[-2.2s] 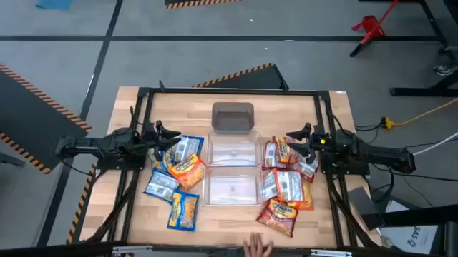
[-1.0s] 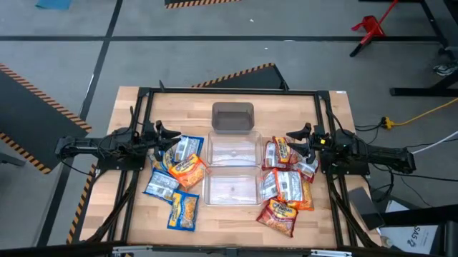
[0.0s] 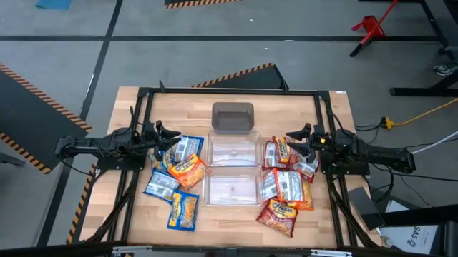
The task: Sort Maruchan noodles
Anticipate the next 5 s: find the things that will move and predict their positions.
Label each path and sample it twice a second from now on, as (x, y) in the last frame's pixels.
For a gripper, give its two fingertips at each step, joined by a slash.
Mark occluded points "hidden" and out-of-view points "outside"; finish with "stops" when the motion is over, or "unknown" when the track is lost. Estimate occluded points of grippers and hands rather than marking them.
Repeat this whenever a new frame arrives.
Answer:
robot's left gripper: (181, 134)/(182, 139) (177, 123)/(177, 127) (176, 117)/(177, 124) (184, 120)/(190, 128) (178, 121)/(186, 125) (176, 129)/(185, 133) (179, 144)/(188, 146) (183, 149)/(190, 151) (187, 146)/(195, 148) (190, 145)/(198, 148) (191, 145)/(198, 149)
robot's right gripper: (287, 143)/(287, 135) (288, 133)/(289, 127) (294, 122)/(298, 115) (285, 122)/(293, 110) (278, 124)/(289, 112) (279, 128)/(290, 117) stops

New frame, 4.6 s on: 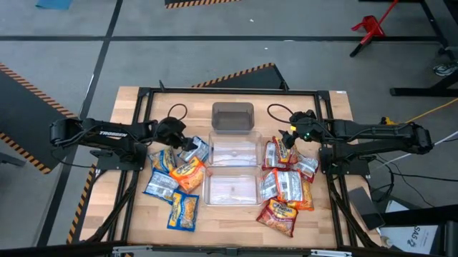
blue noodle packet: (193, 151) (193, 150) (193, 150) (194, 150) (195, 151) (195, 148) (196, 145) (198, 143) stops
robot's left gripper: (191, 145)/(198, 148) (191, 145)/(198, 149) (191, 147)/(198, 151) (192, 149)/(199, 152) (192, 149)/(197, 151) (192, 146)/(197, 148) (191, 143)/(196, 143) (192, 135)/(195, 135) (191, 134)/(195, 136) (188, 136)/(195, 139) (191, 139)/(197, 141)

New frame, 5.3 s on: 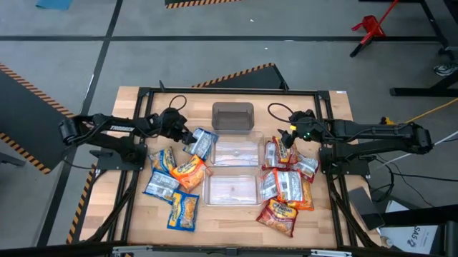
blue noodle packet: (201, 143) (202, 143) (201, 140) (201, 138) (201, 126) (200, 108) (206, 97) (221, 94) (228, 93) (229, 99) (228, 109)
robot's left gripper: (192, 139)/(198, 141) (194, 143)/(197, 144) (195, 141)/(195, 141) (196, 139)/(196, 139) (195, 133)/(195, 133) (193, 114)/(193, 114) (201, 98)/(201, 98) (217, 91)/(217, 91) (225, 91)/(225, 91) (224, 99)/(224, 99) (225, 107)/(225, 107)
robot's right gripper: (278, 129)/(288, 119) (278, 130)/(288, 119) (278, 130)/(288, 119) (278, 130)/(288, 119) (278, 129)/(288, 119) (279, 123)/(290, 113) (272, 120)/(284, 110) (273, 119)/(285, 109) (272, 121)/(284, 110) stops

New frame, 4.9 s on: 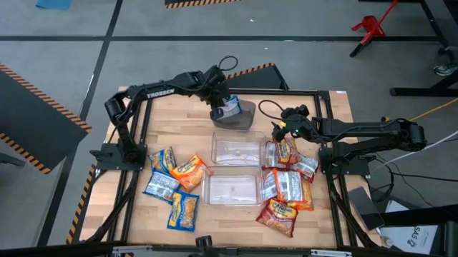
blue noodle packet: (228, 108) (225, 114) (227, 116) stops
robot's left gripper: (225, 106)/(225, 106) (222, 112)/(222, 112) (224, 113)/(224, 114) (223, 104)/(224, 109) (226, 106)/(226, 106) (222, 108)/(222, 108) (221, 108)/(221, 108) (221, 113)/(221, 113) (222, 117)/(222, 117) (219, 103)/(220, 105) (209, 99)/(211, 104)
robot's right gripper: (272, 122)/(283, 111) (271, 123)/(282, 113) (271, 123)/(282, 113) (270, 125)/(281, 114) (271, 126)/(282, 115) (271, 126)/(282, 115) (271, 126)/(282, 115) (271, 127)/(281, 116) (271, 127)/(281, 116) (274, 129)/(284, 118) (290, 137)/(303, 128)

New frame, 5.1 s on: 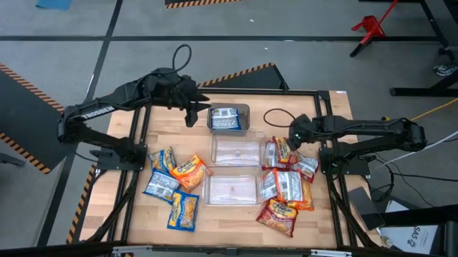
red noodle packet: (284, 150) (282, 150) (282, 150) (281, 150) (281, 149) (281, 149) (282, 146) (283, 142) (279, 134) (274, 129) (270, 128)
robot's left gripper: (210, 101)/(211, 106) (212, 107)/(213, 113) (212, 105)/(214, 111) (212, 105)/(214, 111) (212, 106)/(213, 111) (211, 106)/(213, 112) (211, 106)/(213, 112) (211, 106)/(213, 112) (213, 106)/(214, 111) (235, 116)/(235, 124) (248, 118)/(246, 130)
robot's right gripper: (293, 140)/(306, 132) (286, 146)/(298, 140) (282, 143)/(292, 136) (284, 157)/(291, 142) (287, 165)/(292, 150) (283, 165)/(288, 150) (284, 159)/(290, 146) (287, 150)/(288, 149) (284, 143)/(284, 143) (286, 126)/(286, 126) (281, 127)/(281, 127)

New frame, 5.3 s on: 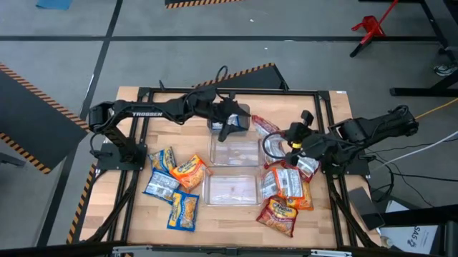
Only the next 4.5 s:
red noodle packet: (267, 128) (263, 132) (262, 132) (259, 134) (256, 136) (254, 134) (252, 132) (249, 142) (241, 158) (241, 158)
robot's left gripper: (251, 117)/(248, 130) (251, 120)/(247, 133) (254, 123)/(250, 136) (256, 130)/(250, 143) (257, 132)/(252, 145) (257, 131)/(253, 143) (257, 132)/(254, 141) (251, 133)/(249, 142) (244, 137)/(242, 144) (242, 142)/(240, 150)
robot's right gripper: (277, 134)/(277, 134) (274, 137)/(274, 137) (273, 137)/(273, 137) (272, 136)/(272, 136) (267, 135)/(267, 135) (264, 137)/(264, 137) (264, 140)/(265, 135) (275, 137)/(278, 124) (280, 135)/(282, 124) (290, 145)/(294, 136)

